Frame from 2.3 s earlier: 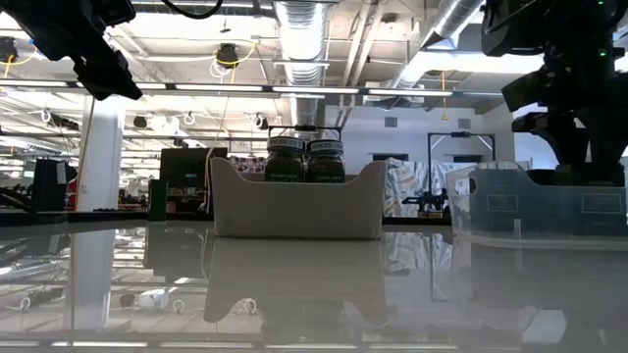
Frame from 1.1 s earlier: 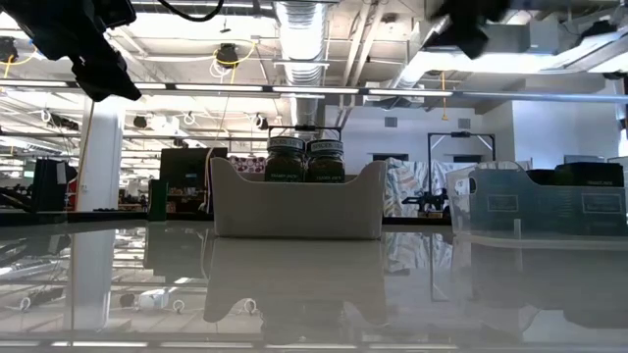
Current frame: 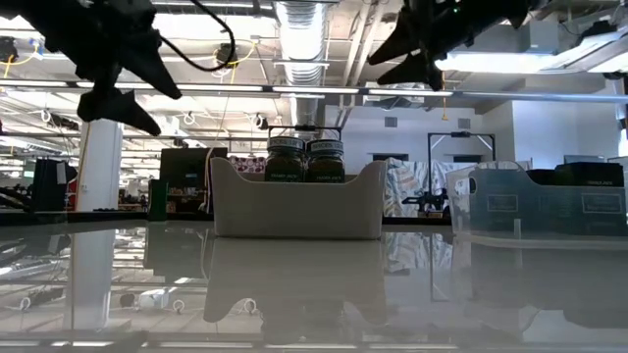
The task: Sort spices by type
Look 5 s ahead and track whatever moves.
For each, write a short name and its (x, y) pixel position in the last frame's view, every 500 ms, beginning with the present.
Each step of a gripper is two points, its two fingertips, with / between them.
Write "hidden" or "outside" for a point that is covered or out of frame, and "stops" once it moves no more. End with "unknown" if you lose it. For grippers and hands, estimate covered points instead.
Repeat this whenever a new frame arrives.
dark green spice tin: (157, 200) (157, 200) (157, 200) (157, 200) (157, 200) (157, 200) (157, 200) (156, 197) (165, 169) (248, 95) (316, 54)
robot's left gripper: (166, 116)/(184, 82) (192, 110)/(213, 99) (178, 127)/(199, 124) (173, 142)/(195, 142) (150, 142)/(183, 144) (140, 168)/(177, 173) (142, 183)/(173, 189) (153, 185)/(166, 188) (152, 154)/(165, 158) (229, 79)/(240, 73) (316, 24)/(320, 8)
robot's right gripper: (367, 62)/(376, 83) (370, 73)/(381, 92) (371, 79)/(382, 97) (372, 90)/(384, 107) (371, 89)/(384, 107) (374, 93)/(386, 110) (379, 100)/(391, 116) stops

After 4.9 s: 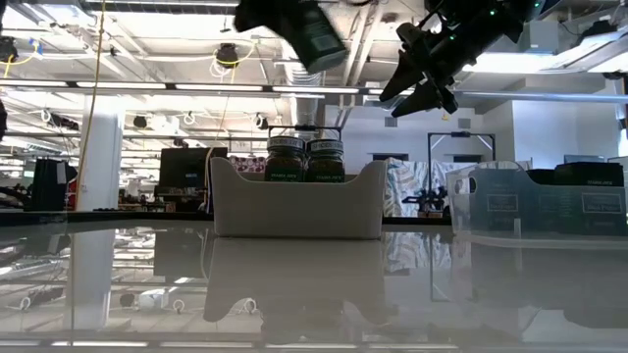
dark green spice tin: (314, 36) (326, 125) (338, 196) (350, 193) (362, 191) (366, 195) stops
robot's left gripper: (302, 24)/(308, 9) (330, 102)/(331, 91) (328, 164)/(328, 158) (354, 152)/(361, 142) (361, 149)/(377, 133) (366, 140)/(403, 111) (354, 77)/(381, 49) (309, 86)/(313, 83) (204, 84)/(195, 79) (162, 64)/(150, 56) (140, 76)/(129, 66)
robot's right gripper: (378, 99)/(390, 115) (393, 116)/(406, 130) (394, 117)/(407, 131) (394, 117)/(407, 131) (400, 123)/(413, 136) (406, 127)/(418, 139) (430, 124)/(442, 137) (473, 82)/(493, 99) (491, 75)/(537, 98) (419, 57)/(481, 66) (361, 69)/(424, 84)

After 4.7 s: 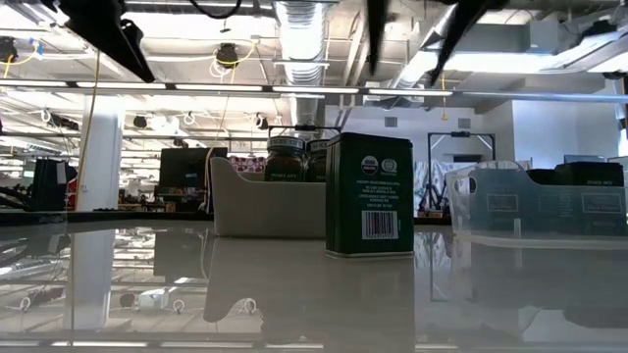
robot's left gripper: (154, 67)/(144, 58) (133, 77)/(118, 67) (126, 80)/(104, 70) (123, 80)/(95, 72) (115, 82)/(83, 74) (113, 80)/(82, 71) (113, 80)/(83, 71) (113, 80)/(84, 70) (113, 81)/(88, 70) stops
robot's right gripper: (377, 72)/(438, 85) (350, 64)/(413, 80) (307, 95)/(359, 110) (262, 109)/(309, 125) (247, 49)/(314, 69) outside/(325, 44) (305, 34)/(333, 66) (328, 52)/(348, 89) (349, 63)/(343, 97) (355, 97)/(341, 120) (357, 139)/(343, 153)

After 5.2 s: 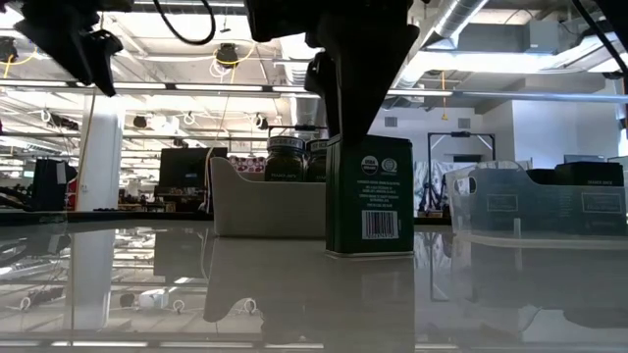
dark green spice tin: (370, 195) (374, 193) (366, 192) (361, 215) (356, 233) stops
robot's left gripper: (119, 79)/(99, 68) (149, 47)/(133, 27) (150, 36)/(128, 17) (155, 42)/(127, 21) (151, 60)/(118, 37) (150, 66)/(118, 43) stops
robot's right gripper: (359, 141)/(345, 152) (360, 137)/(352, 147) (349, 143)/(348, 147) (348, 142)/(348, 145) (350, 142)/(352, 145) (407, 142)/(416, 143) (426, 141)/(503, 136) (331, 199)/(432, 209) (316, 199)/(409, 209) (304, 197)/(444, 212) (304, 198)/(415, 211)

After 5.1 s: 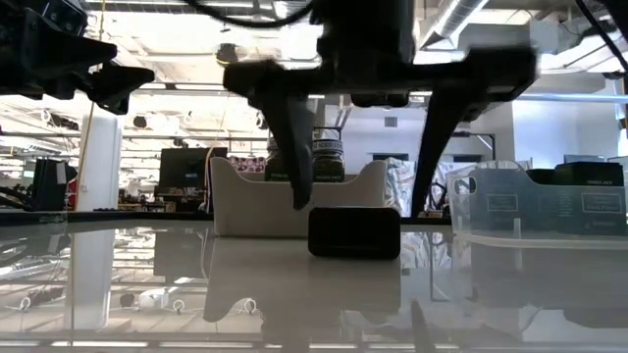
dark green spice tin: (354, 233) (353, 216) (351, 198) (452, 111) (549, 56) (624, 61) hidden hidden hidden hidden hidden
robot's right gripper: (309, 207)/(415, 218) (311, 252)/(406, 260) (323, 203)/(427, 204) (424, 133)/(547, 112) outside outside outside outside outside outside (592, 37)/outside

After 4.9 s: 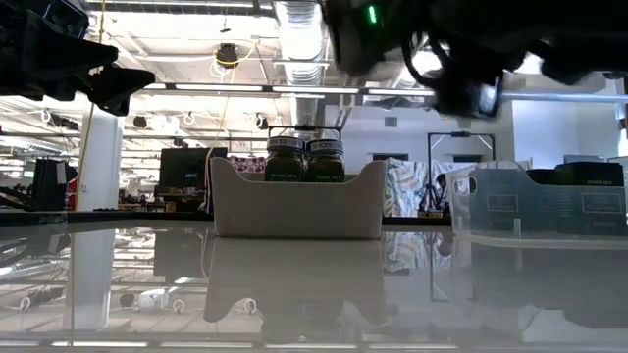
robot's right gripper: outside (486, 34)/outside (472, 77)/outside (458, 89)/outside (496, 93)/outside (489, 89)/outside (487, 73)/outside (550, 47)/(592, 91) (558, 90)/(545, 103) outside outside

